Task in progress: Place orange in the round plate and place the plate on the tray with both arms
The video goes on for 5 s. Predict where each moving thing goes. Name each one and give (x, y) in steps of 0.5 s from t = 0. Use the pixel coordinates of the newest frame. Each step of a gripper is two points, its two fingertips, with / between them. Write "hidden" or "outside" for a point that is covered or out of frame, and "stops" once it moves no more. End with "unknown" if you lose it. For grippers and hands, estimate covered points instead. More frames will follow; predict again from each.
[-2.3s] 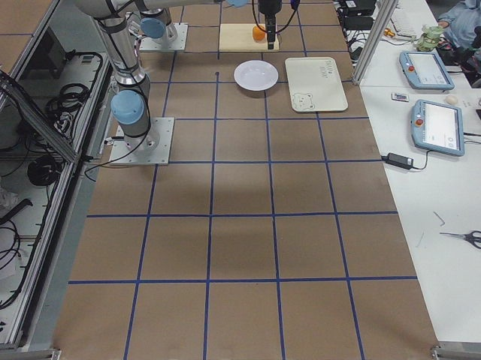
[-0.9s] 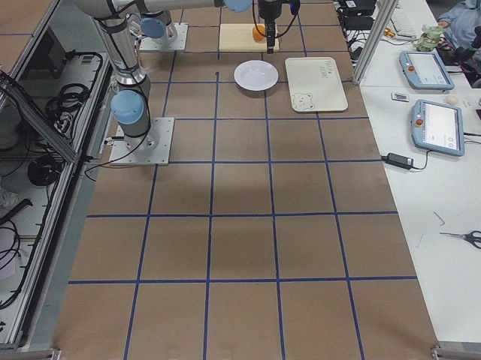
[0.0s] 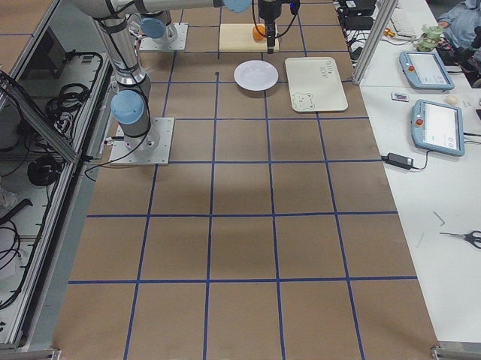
orange: (259, 33) (259, 33) (259, 33) (259, 33) (259, 33) (259, 33) (264, 36) (269, 39) (270, 45) (265, 58) (259, 72)
robot's left gripper: outside outside outside (255, 6)/(256, 17) (257, 19)/(258, 29) (257, 27)/(258, 36) (260, 28)/(261, 36) (272, 26)/(275, 33) (269, 45)/(274, 51) (259, 61)/(264, 68) (259, 61)/(265, 69)
robot's right gripper: (269, 38)/(271, 53) (273, 37)/(274, 52) (273, 38)/(274, 53) (270, 42)/(271, 57) (269, 42)/(270, 57) (269, 44)/(270, 59) (270, 45)/(271, 59) (274, 48)/(275, 63) (275, 51)/(275, 66) (274, 53)/(274, 68) (269, 59)/(270, 74)

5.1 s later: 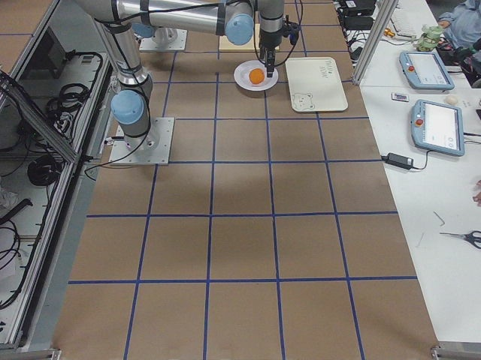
orange: (257, 76) (257, 76) (257, 76) (257, 76) (257, 76) (257, 76) (259, 76) (261, 76) (265, 73) (269, 70) (272, 68)
white round plate: (256, 75) (256, 75) (256, 75) (256, 75) (256, 75) (256, 75) (257, 75) (259, 76) (262, 73) (266, 70) (270, 69)
robot's left gripper: (261, 59)/(266, 66) (269, 38)/(273, 45) (272, 12)/(276, 19) outside/(268, 5) outside outside outside stops
robot's right gripper: (270, 61)/(270, 76) (268, 67)/(268, 82) (268, 73)/(266, 90) (261, 80)/(259, 96) (255, 85)/(253, 100) (254, 85)/(252, 99) (254, 88)/(253, 96) (258, 85)/(257, 88) (260, 81)/(259, 81) (264, 77)/(264, 77) (270, 70)/(270, 70)

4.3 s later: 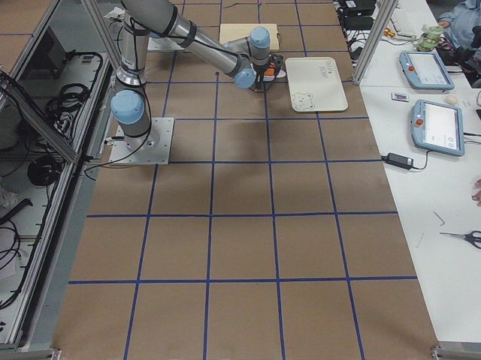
orange: (268, 70) (271, 69) (272, 69) (273, 69) (273, 70) (270, 71) (269, 72) (269, 73) (270, 71) (277, 63) (283, 56)
white round plate: (265, 71) (269, 69) (271, 69) (272, 70) (273, 70) (270, 72) (268, 74) (269, 75) (271, 74) (278, 67) (284, 59)
robot's right gripper: (261, 80)/(261, 80) (268, 73)/(268, 73) (271, 68)/(271, 68) (273, 66)/(273, 66) (272, 68)/(272, 68) (270, 71)/(270, 71) (265, 79)/(265, 79) (266, 80)/(264, 84) (264, 84)/(263, 85) (265, 80)/(264, 82) (269, 69)/(268, 71)

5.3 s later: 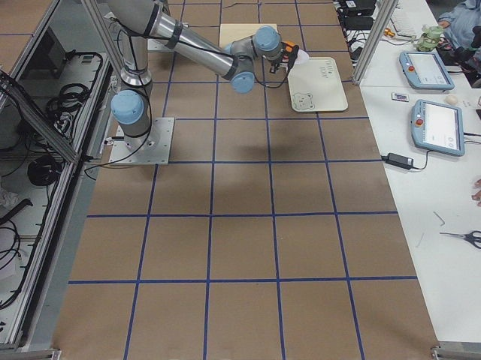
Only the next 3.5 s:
orange: (287, 51) (296, 65) (305, 80) (310, 88) stops
white round plate: (288, 55) (296, 66) (304, 77) (309, 84) stops
robot's right gripper: (284, 61)/(283, 63) (311, 69)/(310, 71) (309, 85)/(308, 86) (308, 84)/(306, 90) (312, 76)/(308, 93) (292, 66)/(292, 82) (266, 48)/(266, 63) (260, 45)/(259, 61)

